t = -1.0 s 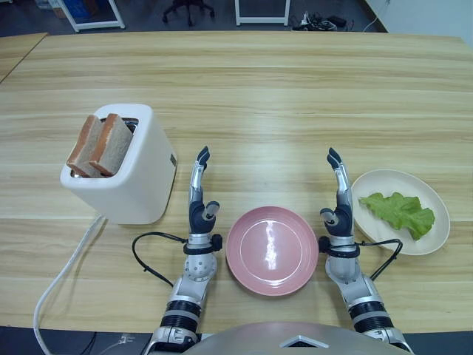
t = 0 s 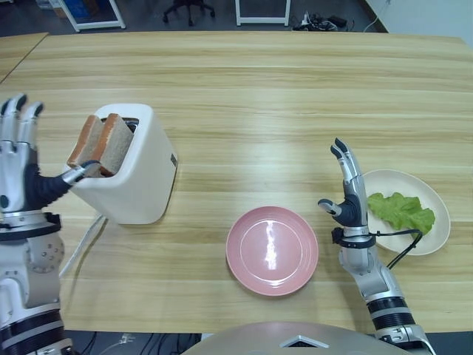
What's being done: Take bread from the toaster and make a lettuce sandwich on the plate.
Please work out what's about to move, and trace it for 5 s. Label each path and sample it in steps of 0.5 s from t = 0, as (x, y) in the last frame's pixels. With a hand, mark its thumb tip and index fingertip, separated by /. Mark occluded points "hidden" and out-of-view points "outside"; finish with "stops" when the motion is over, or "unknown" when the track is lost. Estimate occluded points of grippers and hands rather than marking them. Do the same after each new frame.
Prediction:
bread slice: (90, 151) (89, 149) (90, 145) (88, 71) (233, 205) (263, 245) (256, 246) (251, 247) stops
green lettuce leaf: (400, 212) (400, 212) (400, 212) (400, 212) (398, 212) (401, 209) (406, 204) (386, 207) (331, 221) (275, 235) (254, 240)
pink plate: (272, 251) (272, 251) (272, 251) (272, 251) (272, 251) (265, 250) (256, 250) (251, 249) stops
cream plate: (400, 212) (400, 212) (400, 212) (400, 212) (399, 212) (407, 212) (418, 212) (424, 212) stops
left robot hand: (97, 163)/(40, 106) (96, 163)/(56, 128) (90, 157)/(68, 139) (59, 88)/(35, 74) (212, 198)/(205, 181) (247, 231)/(246, 200) (240, 233)/(240, 186) (226, 226)/(219, 166) (201, 203)/(172, 138) (176, 181)/(125, 110) (146, 170)/(97, 116)
right robot hand: (320, 202)/(332, 147) (317, 203)/(329, 150) (315, 207)/(326, 154) (321, 207)/(336, 158) (390, 204)/(423, 154) (406, 205)/(434, 160) (405, 208)/(422, 169) (386, 220)/(391, 182) (337, 246)/(331, 201) (288, 271)/(272, 221) (281, 268)/(268, 209)

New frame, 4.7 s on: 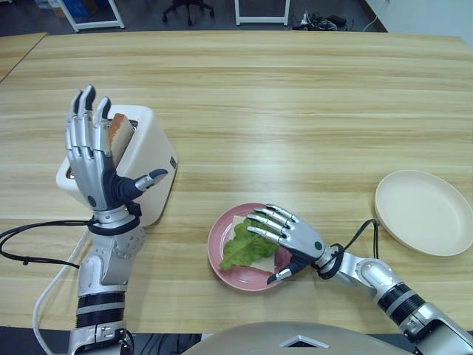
bread slice: (251, 244) (252, 244) (252, 244) (252, 244) (253, 243) (256, 241) (252, 234) (252, 227) (253, 222) (257, 205) (257, 165)
bread slice: (116, 149) (117, 148) (157, 161) (207, 177) (239, 202) (259, 233) (254, 229) (257, 220) (261, 209) (267, 192) (267, 153)
green lettuce leaf: (253, 240) (254, 240) (254, 240) (254, 240) (254, 239) (254, 238) (251, 234) (251, 226) (253, 218) (258, 200) (260, 160)
pink plate: (252, 246) (253, 246) (253, 246) (253, 246) (253, 245) (254, 243) (250, 238) (251, 230) (254, 222) (260, 204) (260, 164)
left robot hand: (166, 172)/(106, 99) (132, 169)/(91, 127) (158, 173)/(130, 143) (198, 179)/(183, 157) (228, 194)/(221, 178) (250, 216)/(248, 203) (247, 213)/(244, 199) (233, 235)/(233, 221) (216, 263)/(221, 250) (238, 254)/(242, 244) (254, 205)/(256, 195)
right robot hand: (269, 281)/(248, 229) (289, 259)/(282, 195) (297, 259)/(291, 190) (301, 264)/(294, 192) (298, 281)/(282, 209) (290, 305)/(259, 237) (284, 304)/(251, 250) (293, 290)/(271, 254) (307, 273)/(298, 256) (289, 255)/(285, 245) (276, 202)/(275, 193)

